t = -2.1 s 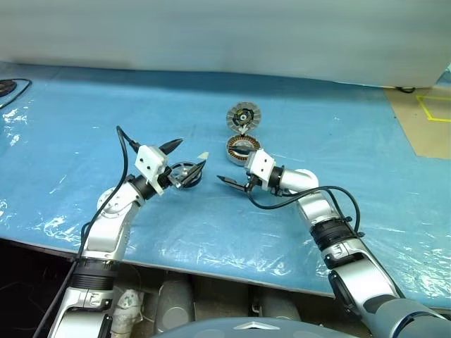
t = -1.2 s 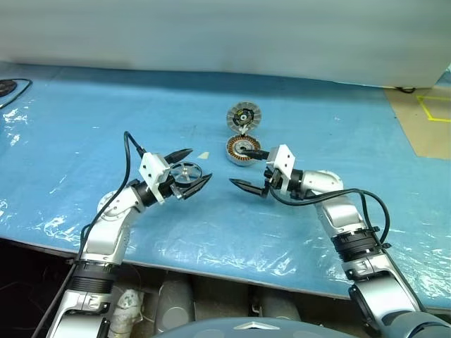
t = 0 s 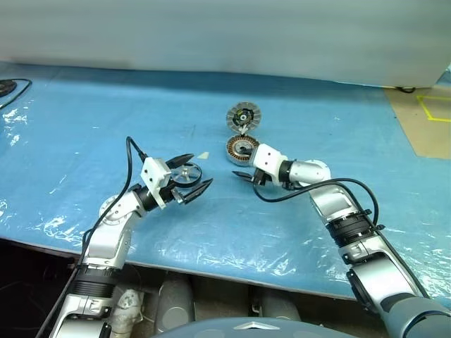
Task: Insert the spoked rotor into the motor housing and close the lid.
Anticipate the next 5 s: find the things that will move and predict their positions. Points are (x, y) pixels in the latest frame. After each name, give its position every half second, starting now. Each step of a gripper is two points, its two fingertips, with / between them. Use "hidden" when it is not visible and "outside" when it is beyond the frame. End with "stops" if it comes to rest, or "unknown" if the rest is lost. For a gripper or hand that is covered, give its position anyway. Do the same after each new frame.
motor housing with copper coils: (243, 150) (247, 149) (243, 168) (238, 188) stops
round finned motor lid: (244, 118) (256, 118) (247, 136) (239, 153) (241, 151) stops
left gripper: (195, 155)/(213, 179) (193, 155)/(212, 179) (194, 157)/(212, 181) (196, 160)/(214, 184) (204, 167)/(221, 193) (213, 173)/(227, 201) (215, 173)/(230, 202) (215, 175)/(229, 203) (214, 177)/(228, 205) stops
right gripper: (241, 151)/(232, 172) (245, 156)/(240, 161) (240, 178)/(237, 186) (239, 194)/(237, 206) (264, 174)/(259, 192) (315, 183)/(304, 195) (324, 196)/(313, 206) (321, 197)/(310, 209) (309, 194)/(298, 206) (297, 190)/(287, 203) (293, 190)/(284, 202)

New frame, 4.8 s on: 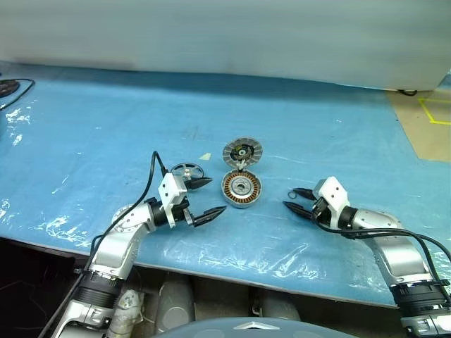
small dark ring washer: (292, 195) (290, 193) (279, 183) (256, 178) (241, 184) (239, 186) (239, 185) (241, 184) stops
right gripper: (292, 189)/(283, 202) (292, 188)/(283, 200) (281, 179)/(274, 188) (258, 174)/(254, 182) (242, 180)/(239, 189) (240, 182)/(237, 191) (240, 181)/(236, 190) (242, 179)/(238, 188) (242, 179)/(239, 187) stops

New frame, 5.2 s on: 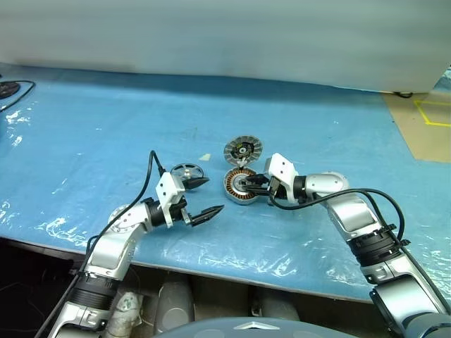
left gripper: (209, 179)/(224, 206) (209, 180)/(224, 206) (209, 180)/(224, 206) (209, 180)/(224, 206) (210, 180)/(224, 207) (210, 181)/(225, 207) (211, 182)/(226, 209) (208, 179)/(222, 203) (197, 168)/(208, 187) (186, 157)/(195, 170) (182, 154)/(187, 163)
right gripper: (245, 178)/(242, 187) (246, 177)/(242, 186) (247, 176)/(243, 185) (247, 174)/(243, 184) (246, 169)/(240, 180) (243, 177)/(241, 180) (242, 180)/(241, 183) stops

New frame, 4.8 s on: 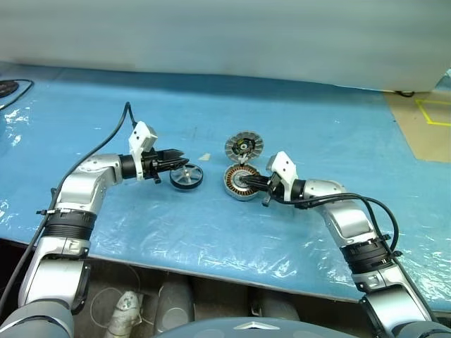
left gripper: (184, 153)/(190, 161) (178, 156)/(183, 166) (177, 152)/(183, 170) (185, 155)/(189, 178) (194, 151)/(195, 177) (195, 154)/(194, 180) (191, 166)/(186, 193) (191, 167)/(188, 192) (191, 168)/(190, 191) (192, 170)/(191, 191) (194, 166)/(194, 185)

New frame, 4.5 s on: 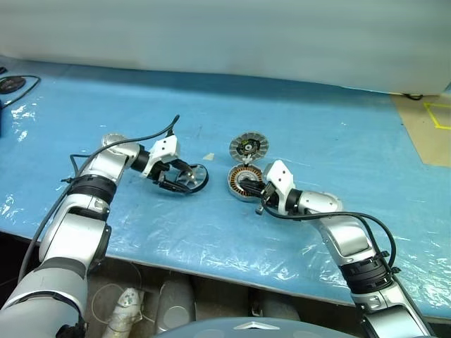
spoked rotor: (192, 178) (193, 178) (194, 178) (194, 178) (191, 179) (189, 179) (193, 179) (197, 178) (211, 174) (235, 166) (239, 168)
left gripper: (192, 170)/(191, 191) (194, 166)/(194, 185) (196, 162)/(197, 179) (196, 160)/(198, 176) (193, 163)/(195, 179) (190, 165)/(192, 182) (194, 167)/(195, 182) (197, 169)/(199, 182) (210, 167)/(211, 177) (233, 161)/(233, 168) (237, 161)/(237, 170)
right gripper: (240, 182)/(240, 184) (240, 182)/(239, 184) (239, 182)/(238, 184) (239, 182)/(238, 184) (239, 181)/(239, 184) (240, 181)/(239, 184) (243, 179)/(242, 182) (247, 177)/(246, 180) (262, 167)/(261, 170) (276, 184)/(276, 187) (275, 188)/(274, 191)

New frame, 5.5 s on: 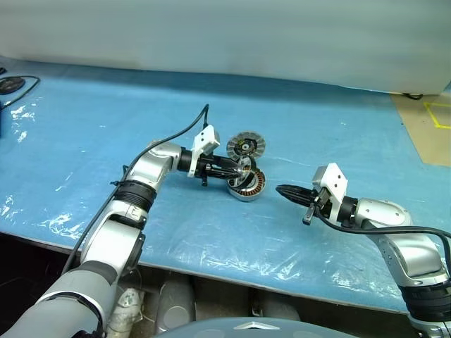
round finned motor lid: (246, 146) (239, 145) (247, 145) (254, 145) (254, 145) (254, 146) (253, 145) (256, 145) (258, 148) (257, 170) (251, 176)
spoked rotor: (242, 173) (244, 176) (247, 178) (249, 178) (248, 178) (248, 178) (247, 178) (250, 178) (250, 178) (249, 178) hidden
left gripper: (241, 167)/(241, 175) (236, 167)/(238, 182) (239, 161)/(243, 177) (251, 162)/(252, 168) (257, 170)/(257, 173) (258, 181)/(258, 184) (250, 144)/(251, 147) (235, 118)/(236, 120) (258, 126)/(259, 129) (260, 158)/(260, 161) (249, 152)/(249, 155)
right gripper: (276, 187)/(276, 189) (276, 185)/(275, 188) (275, 184)/(274, 187) (273, 184)/(272, 187) (273, 184)/(272, 187) (272, 182)/(271, 185) (271, 182)/(271, 184) (269, 182)/(268, 185) (271, 183)/(270, 186) (277, 168)/(276, 171) (259, 154)/(258, 157)

